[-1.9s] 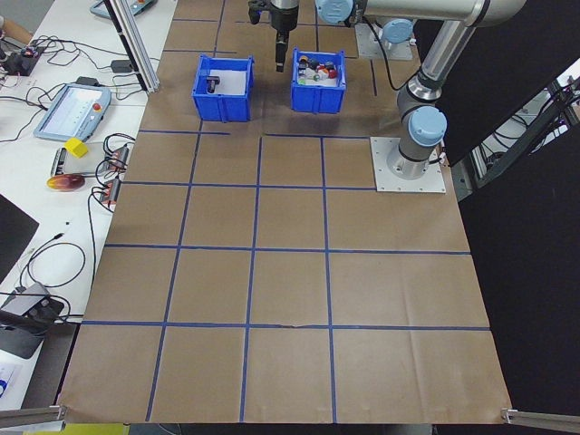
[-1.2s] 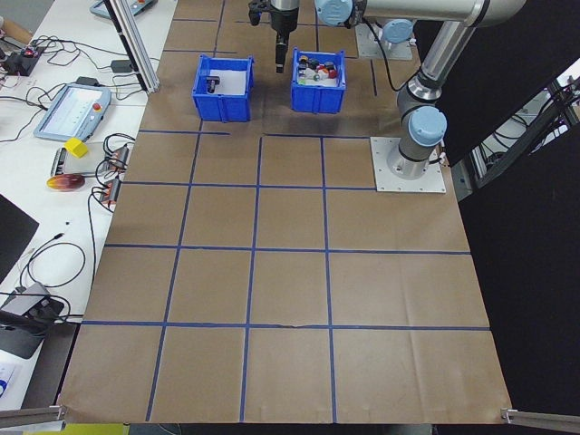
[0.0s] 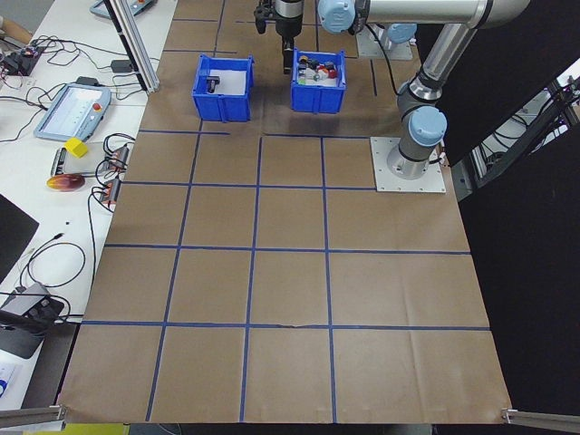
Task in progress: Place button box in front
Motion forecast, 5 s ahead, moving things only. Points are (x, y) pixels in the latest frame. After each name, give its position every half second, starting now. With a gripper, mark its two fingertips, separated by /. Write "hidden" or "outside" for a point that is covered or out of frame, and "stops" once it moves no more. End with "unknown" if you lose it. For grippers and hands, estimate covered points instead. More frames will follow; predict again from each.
blue bin of colored buttons: (318, 82) (318, 82) (318, 82) (318, 82) (318, 82) (318, 82) (315, 81) (304, 77) (293, 72) (267, 71) (238, 71)
blue bin with white liner: (223, 89) (223, 89) (223, 89) (223, 89) (222, 88) (222, 88) (219, 80) (211, 48) (202, 15) (213, 5) (230, 2)
left gripper: outside outside outside (230, 61)/(253, 61) (235, 67)/(252, 68) (240, 73)/(251, 74) (244, 78)/(250, 79) outside outside outside outside
right gripper: (286, 74)/(287, 65) (303, 72)/(314, 67) (319, 70)/(340, 69) (331, 69)/(359, 71) (332, 71)/(354, 73) (333, 73)/(349, 74) (331, 73)/(343, 74) (322, 67)/(331, 68) (312, 61)/(319, 62) (287, 60)/(294, 61) (257, 61)/(264, 61)

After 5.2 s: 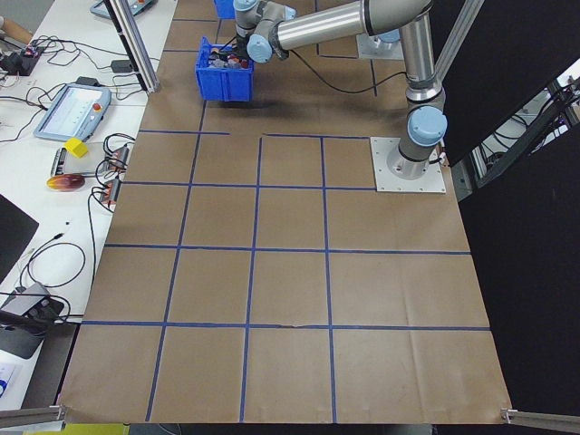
blue bin with white liner: (237, 1) (251, 1) (264, 2) (272, 2) (279, 8) (290, 22) (298, 37) (303, 53) (308, 69) (306, 75) (305, 75)
left gripper: outside outside outside outside outside (315, 18)/(321, 19) (318, 27)/(324, 28) (324, 44)/(330, 44) (330, 60)/(335, 61) (325, 67)/(334, 68) (319, 62)/(333, 62)
right gripper: (245, 62)/(251, 62) (243, 65)/(250, 65) (242, 69)/(250, 69) (237, 69)/(252, 70) (238, 64)/(259, 69) (249, 57)/(266, 70) (258, 59)/(271, 70) (265, 69)/(272, 70) (272, 78)/(273, 70) stops

